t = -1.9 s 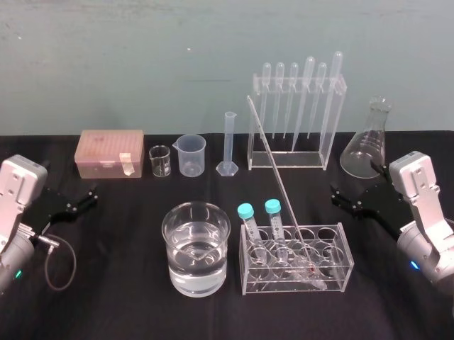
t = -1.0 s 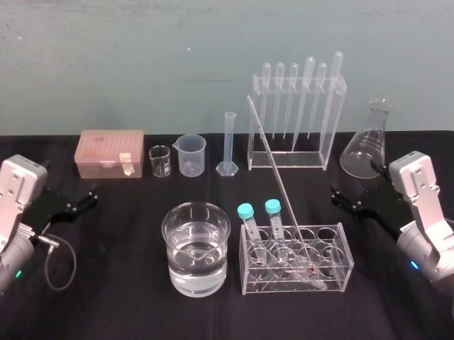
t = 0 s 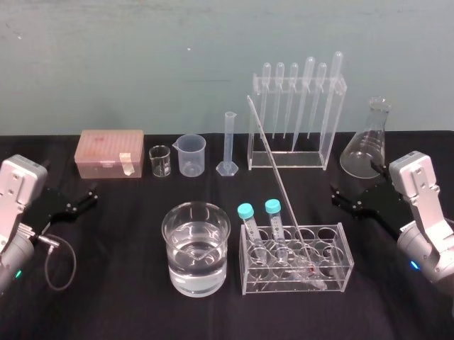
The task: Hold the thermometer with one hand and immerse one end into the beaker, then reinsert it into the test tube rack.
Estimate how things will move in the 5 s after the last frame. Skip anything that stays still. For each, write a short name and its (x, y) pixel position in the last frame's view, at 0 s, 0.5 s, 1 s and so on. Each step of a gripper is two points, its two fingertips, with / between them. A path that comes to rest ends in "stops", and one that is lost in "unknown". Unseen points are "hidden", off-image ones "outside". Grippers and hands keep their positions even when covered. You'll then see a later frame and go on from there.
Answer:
glass thermometer with red bulb: (282, 185) (282, 185) (282, 185) (282, 185) (282, 185) (281, 185) (281, 183) (280, 181) (279, 170) (278, 118) (276, 67)
robot's right gripper: (326, 181)/(364, 161) (325, 173)/(360, 151) (289, 154)/(317, 132) (250, 150)/(279, 130) (233, 148)/(261, 128) (232, 147)/(259, 127) (239, 142)/(253, 132) (248, 138)/(250, 136) (249, 127)/(251, 125) (279, 90)/(281, 89) (281, 1)/outside

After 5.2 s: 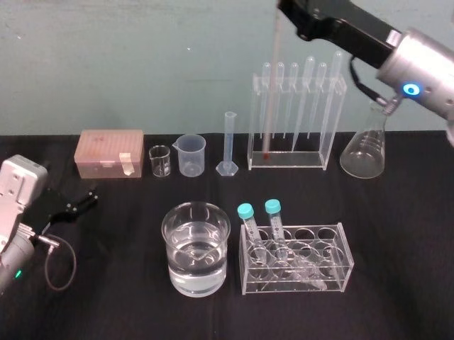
glass thermometer with red bulb: (275, 47) (196, 93) (181, 147) (188, 171) (190, 178) (187, 180) (185, 182) (185, 183) stops
robot's right gripper: outside (146, 33)/(147, 31) (150, 110)/(152, 108) (160, 130)/(161, 127) (160, 134)/(161, 132) (156, 136)/(157, 133) (156, 139)/(157, 136) (155, 142)/(156, 139) stops

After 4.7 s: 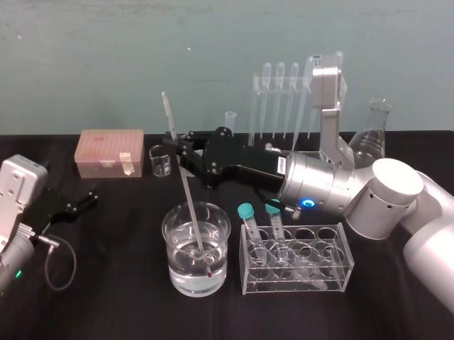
glass thermometer with red bulb: (186, 185) (185, 187) (184, 188) (183, 188) (184, 189) (184, 189) (184, 190) (184, 189) (184, 170) (221, 64) (285, 38)
robot's right gripper: (155, 143)/(157, 140) (155, 146)/(156, 143) (154, 148)/(155, 145) (152, 148)/(154, 145) (153, 148)/(154, 145) (153, 148)/(155, 145) (154, 149)/(155, 146) (153, 149)/(155, 146) (153, 134)/(155, 131) outside outside

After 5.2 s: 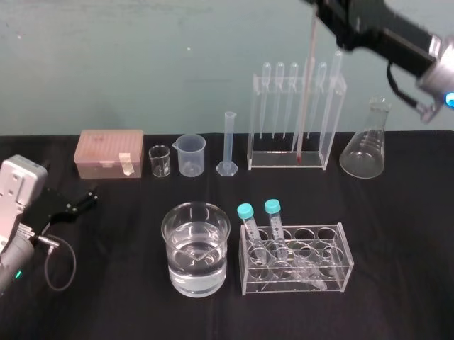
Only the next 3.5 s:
glass thermometer with red bulb: (311, 51) (308, 89) (304, 128) (301, 158) (298, 175) (292, 185) (284, 185) (281, 186)
robot's right gripper: outside (297, 60)/(299, 58) (287, 93)/(289, 91) (278, 117)/(280, 115) (272, 132)/(274, 131) (269, 137)/(271, 135) (263, 139)/(272, 130) (257, 144)/(277, 124)

